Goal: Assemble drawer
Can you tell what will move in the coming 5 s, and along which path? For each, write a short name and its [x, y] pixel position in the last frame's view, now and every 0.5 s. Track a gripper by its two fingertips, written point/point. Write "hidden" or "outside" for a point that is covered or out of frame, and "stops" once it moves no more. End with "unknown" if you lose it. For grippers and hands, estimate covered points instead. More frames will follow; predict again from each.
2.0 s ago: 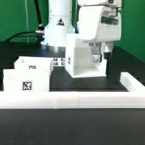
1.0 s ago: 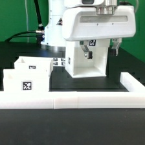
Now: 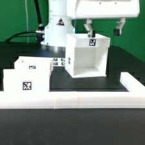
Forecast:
white drawer housing: [87, 56] [87, 56] [87, 56] [87, 56] [87, 56] [87, 56] [87, 57] [91, 63] [90, 69] [93, 68] [95, 68]
gripper: [94, 37]/[115, 36] [93, 35]/[113, 34] [91, 31]/[110, 31] [93, 42]/[111, 41] [100, 43]/[106, 42] [103, 43]/[104, 43] [103, 43]/[104, 43] [109, 48]/[110, 48] [110, 53]/[112, 53] [113, 54]/[115, 54] [115, 53]/[117, 53]

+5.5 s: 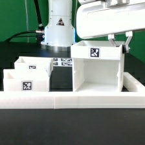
white drawer housing: [98, 68] [101, 67] [106, 67] [109, 68] [111, 69] [114, 70] stops
gripper: [122, 52]/[124, 52] [122, 52]/[124, 51] [117, 50]/[119, 50] [121, 52]/[122, 52] [122, 56]/[123, 56] [121, 57]/[126, 57] [108, 48]/[130, 45] [95, 33]/[120, 27] [75, 36]/[103, 33] [64, 39]/[92, 36] [36, 48]/[63, 47]

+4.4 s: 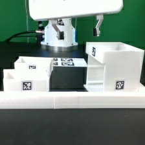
white drawer tray with knob: [27, 83] [27, 83] [27, 83] [27, 83] [27, 83] [27, 83] [26, 83] [23, 82] [20, 81] [20, 77] [23, 75]
gripper: [64, 39]/[92, 36] [41, 46]/[68, 45] [28, 57]/[55, 56] [26, 60]/[53, 59] [25, 71]/[51, 71] [26, 82]/[51, 82] [27, 83]/[49, 84] [37, 83]/[39, 83] [37, 83]/[39, 83] [39, 77]/[41, 77] [37, 76]/[38, 76]

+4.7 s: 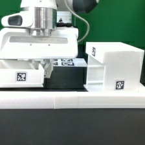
white drawer tray with knob: [21, 74] [25, 75] [28, 77] [34, 78] [42, 79] [44, 81] [41, 81] [37, 81] [37, 81] [41, 82] [53, 83]
gripper: [37, 76]/[39, 76] [37, 75]/[38, 75] [36, 75]/[37, 75] [39, 75]/[40, 75] [41, 76]/[41, 76] [44, 77]/[44, 77] [36, 77]/[36, 76] [37, 77]/[37, 77] [36, 77]/[36, 76] [37, 78]/[37, 77] [48, 80]/[48, 79]

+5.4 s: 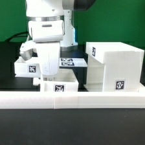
white drawer tray with knob: [58, 85] [73, 86] [73, 86] [77, 85] [76, 86] [78, 85] [79, 85] [81, 84] [82, 85] [78, 85] [77, 85]
gripper: [50, 81]/[50, 80] [61, 83]/[61, 82] [62, 83]/[61, 82] [66, 82]/[66, 82] [65, 83]/[65, 82] [68, 80]/[68, 79] [70, 81]/[70, 80] [71, 81]/[71, 80] [71, 81]/[71, 80] [67, 82]/[67, 82] [67, 82]/[67, 82]

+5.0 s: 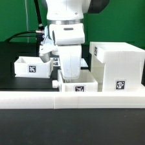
white drawer tray with knob: [77, 85] [78, 84] [80, 84] [82, 84] [83, 85] [87, 85] [92, 85] [89, 85] stops
gripper: [67, 82]/[67, 82] [68, 81]/[68, 81] [68, 82]/[68, 81] [71, 82]/[71, 82] [71, 83]/[71, 82] [76, 82]/[75, 82] [79, 83]/[79, 82] [79, 83]/[78, 82] [78, 81]/[76, 74] [68, 68]/[67, 61] [57, 74]/[56, 67]

